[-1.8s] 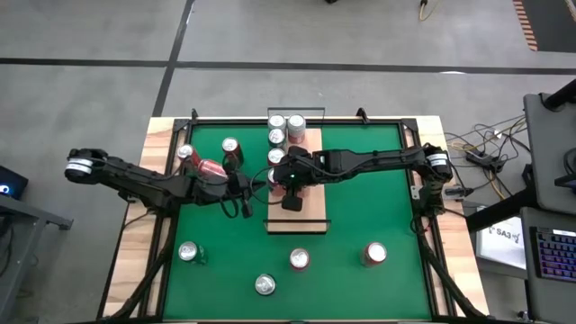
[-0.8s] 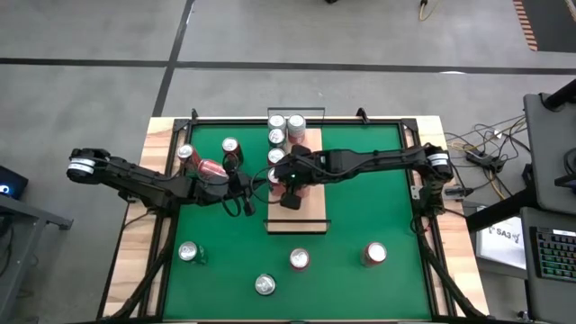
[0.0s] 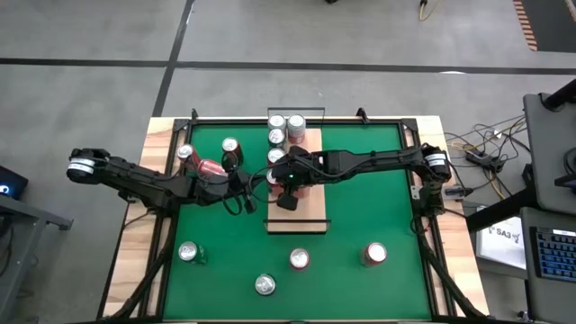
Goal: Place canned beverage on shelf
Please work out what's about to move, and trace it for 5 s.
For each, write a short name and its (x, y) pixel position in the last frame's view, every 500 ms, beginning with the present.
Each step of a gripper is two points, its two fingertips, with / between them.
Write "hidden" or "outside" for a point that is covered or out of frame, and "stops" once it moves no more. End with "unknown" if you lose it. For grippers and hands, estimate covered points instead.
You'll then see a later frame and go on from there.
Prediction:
robot's left gripper: (266, 177)/(266, 177) (264, 175)/(264, 175) (264, 185)/(264, 185) (266, 185)/(266, 185) (265, 178)/(265, 178) (263, 185)/(263, 185) (267, 191)/(267, 191) (267, 189)/(267, 189) (267, 188)/(267, 188) (267, 186)/(267, 186) (266, 183)/(266, 183)
robot's right gripper: (277, 182)/(277, 181) (277, 182)/(277, 181) (279, 178)/(279, 178) (280, 178)/(280, 178) (278, 180)/(278, 180) (277, 177)/(277, 177) (279, 170)/(279, 170) (280, 167)/(280, 167) (282, 169)/(282, 168) (282, 172)/(283, 171) (284, 173)/(284, 173)

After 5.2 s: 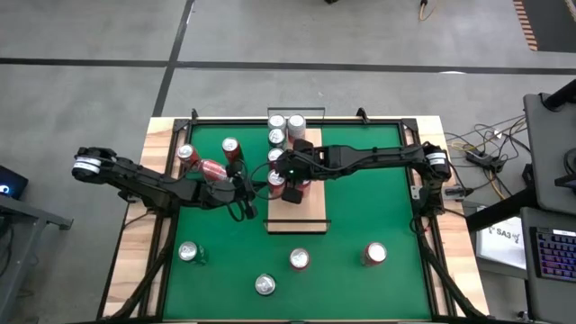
robot's left gripper: (266, 183)/(266, 183) (260, 176)/(260, 176) (248, 170)/(248, 170) (248, 172)/(248, 172) (247, 171)/(247, 171) (248, 171)/(248, 171) (248, 171)/(248, 171) (248, 171)/(248, 171) (248, 171)/(248, 171) (248, 171)/(248, 171) (255, 178)/(255, 178)
robot's right gripper: (283, 173)/(283, 172) (282, 168)/(282, 168) (277, 185)/(277, 184) (275, 197)/(275, 196) (275, 190)/(275, 190) (277, 187)/(277, 187) (310, 195)/(310, 195) (313, 188)/(313, 188) (310, 185)/(310, 184) (311, 192)/(311, 191) (316, 194)/(317, 194)

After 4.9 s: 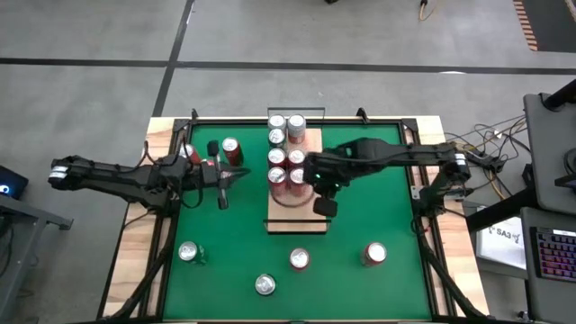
green soda can: (265, 284) (265, 284) (265, 284) (265, 284) (265, 284) (265, 284) (265, 284) (265, 284) (265, 284) (261, 274) (263, 230)
robot's left gripper: (251, 171)/(251, 171) (261, 199)/(261, 199) (248, 261)/(248, 261) (240, 293)/(240, 293) (245, 301)/(245, 301) (245, 301)/(245, 301) (246, 300)/(246, 300) (247, 299)/(247, 299) (247, 298)/(247, 298) (247, 296)/(247, 296) (243, 285)/(243, 285)
robot's right gripper: (315, 191)/(315, 191) (315, 224)/(315, 224) (295, 272)/(295, 272) (276, 288)/(275, 287) (269, 288)/(269, 285) (269, 298)/(266, 273) (266, 297)/(263, 269) (266, 295)/(263, 268) (268, 295)/(264, 270) (261, 293)/(258, 272) (256, 241)/(262, 219)

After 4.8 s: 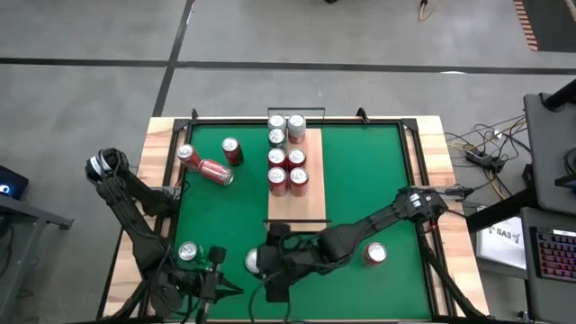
green soda can: (257, 262) (278, 194) (303, 132) (316, 128) (318, 132) (316, 138) (315, 140) (314, 142) stops
robot's left gripper: (242, 292)/(242, 292) (252, 256)/(252, 256) (265, 208)/(265, 208) (254, 188)/(254, 188) (251, 184)/(251, 184) stops
robot's right gripper: (255, 272)/(256, 250) (273, 189)/(283, 170) (300, 134)/(313, 120) (312, 128)/(325, 116) (310, 136)/(323, 127) (309, 140)/(323, 133) (307, 142)/(320, 135) (307, 143)/(321, 136) (306, 144)/(321, 136) (305, 145)/(321, 137) (302, 141)/(319, 133)

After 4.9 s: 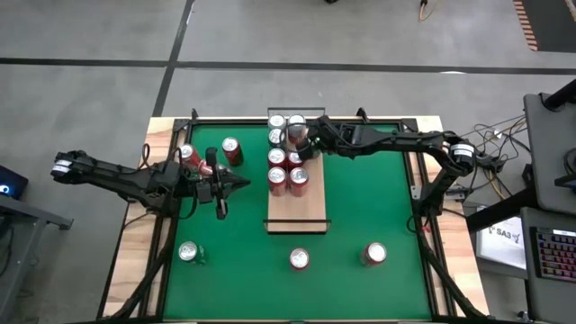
robot's right gripper: (302, 142)/(319, 134) (304, 130)/(320, 121) (326, 127)/(328, 124) (323, 139)/(323, 139) (319, 145)/(319, 145) (308, 130)/(308, 130) (308, 133)/(308, 133) (313, 133)/(314, 133) (316, 134)/(316, 133) (308, 135)/(309, 135) (311, 131)/(311, 131)

